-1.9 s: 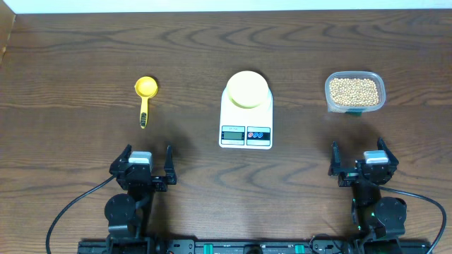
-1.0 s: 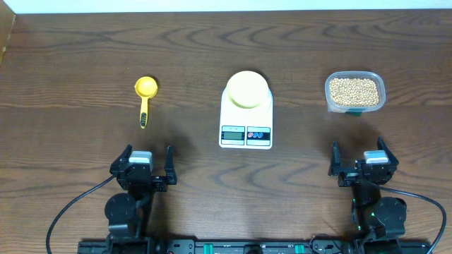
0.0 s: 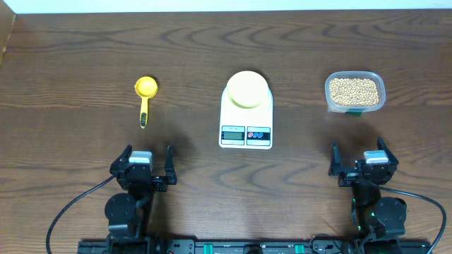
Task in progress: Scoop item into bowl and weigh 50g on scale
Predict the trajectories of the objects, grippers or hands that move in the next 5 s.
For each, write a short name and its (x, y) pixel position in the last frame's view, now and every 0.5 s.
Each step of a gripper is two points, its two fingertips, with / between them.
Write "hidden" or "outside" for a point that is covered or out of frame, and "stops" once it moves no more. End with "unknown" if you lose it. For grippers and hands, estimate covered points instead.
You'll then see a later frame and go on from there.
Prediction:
robot's left gripper: (132, 146)/(169, 148) (132, 146)/(169, 148) (132, 146)/(169, 148) (134, 146)/(170, 149) (129, 118)/(166, 120) (114, 81)/(149, 78) (116, 78)/(144, 75) (124, 87)/(143, 85) (135, 85)/(148, 85) (136, 83)/(144, 83) (136, 82)/(144, 82)

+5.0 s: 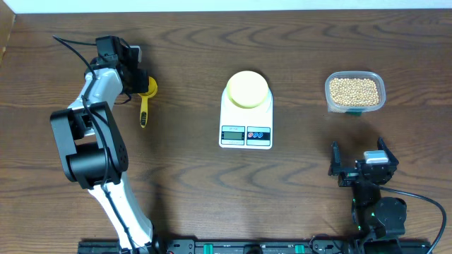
yellow measuring scoop: (145, 97) (146, 97) (148, 95) (146, 79) (146, 72) (147, 69) (151, 69) (161, 70) (172, 70) (177, 74) (179, 79)
robot's left gripper: (136, 82)/(144, 82) (137, 84)/(144, 84) (140, 84)/(141, 84) (135, 77)/(136, 76) (131, 63)/(132, 62) (132, 67)/(132, 66) (132, 70)/(133, 69) (145, 73)/(146, 71) (157, 69)/(158, 68) (167, 74)/(168, 73) (165, 88)/(166, 87)

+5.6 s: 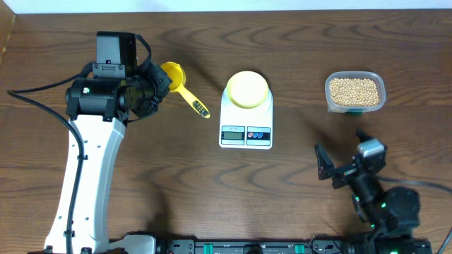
yellow measuring scoop: (181, 85) (183, 77) (196, 75) (220, 77) (234, 79) (240, 79) (246, 79) (260, 80) (305, 86) (330, 91) (335, 95)
robot's left gripper: (164, 85)/(165, 84) (165, 77)/(165, 76) (180, 79)/(180, 78) (207, 82)/(208, 81) (222, 86)/(223, 85) (228, 87)/(228, 86) (228, 88)/(229, 86) (211, 96)/(229, 70) (204, 104)/(232, 98) (241, 130)/(242, 131) (247, 130)/(248, 130)
robot's right gripper: (316, 143)/(353, 129) (306, 100)/(340, 83) (279, 87)/(296, 73) (252, 90)/(264, 85) (246, 88)/(255, 87) (239, 86)/(245, 85) (243, 84)/(243, 84) (263, 84)/(263, 84) (307, 91)/(307, 91) (333, 96)/(333, 96) (334, 99)/(334, 99)

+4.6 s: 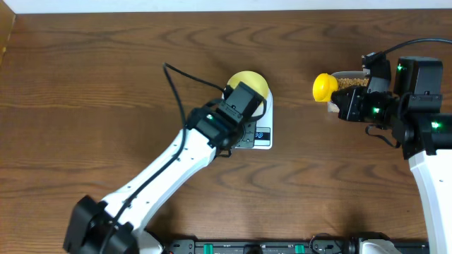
robot's left gripper: (240, 132)/(241, 133) (249, 130)/(251, 130) (253, 130)/(254, 131) (252, 131)/(253, 132) (252, 134)/(253, 135) (251, 135)/(252, 135) (250, 134)/(251, 134) (250, 134)/(251, 135) (249, 136)/(250, 136) (240, 129)/(241, 130) (213, 133)/(229, 141)

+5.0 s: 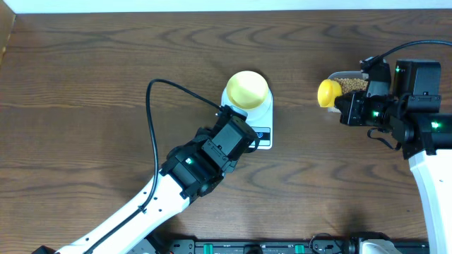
yellow measuring scoop: (338, 97) (338, 98) (338, 100) (338, 101) (338, 102) (338, 103) (337, 107) stops
robot's left gripper: (213, 133)/(229, 141) (200, 131)/(233, 150) (189, 118)/(219, 138) (192, 115)/(220, 138) (193, 115)/(220, 138) (192, 115)/(220, 138) (186, 115)/(214, 138) (179, 124)/(206, 150) (184, 124)/(210, 151) stops
robot's right gripper: (336, 101)/(336, 101) (337, 101)/(337, 101) (336, 103)/(336, 103) (336, 105)/(336, 105) (336, 106)/(336, 106) (336, 107)/(336, 107) (336, 111)/(336, 111) stops

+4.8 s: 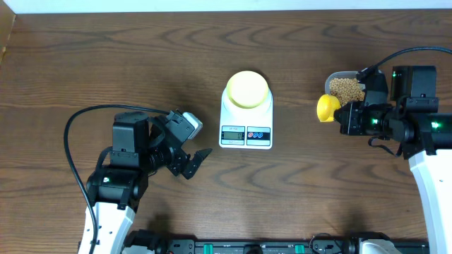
yellow measuring scoop: (337, 110) (337, 110) (337, 111) (336, 113) (342, 98) (368, 61) (374, 54) (372, 60) (372, 69) (373, 78) (374, 85)
robot's right gripper: (336, 114)/(336, 114) (336, 114)/(336, 114) (336, 114)/(336, 114) (335, 116)/(335, 116) (340, 106)/(340, 106) (366, 60)/(366, 60) (376, 49)/(376, 49) (375, 62)/(375, 62) (369, 66)/(369, 66) (372, 82)/(372, 82) (374, 87)/(374, 87)

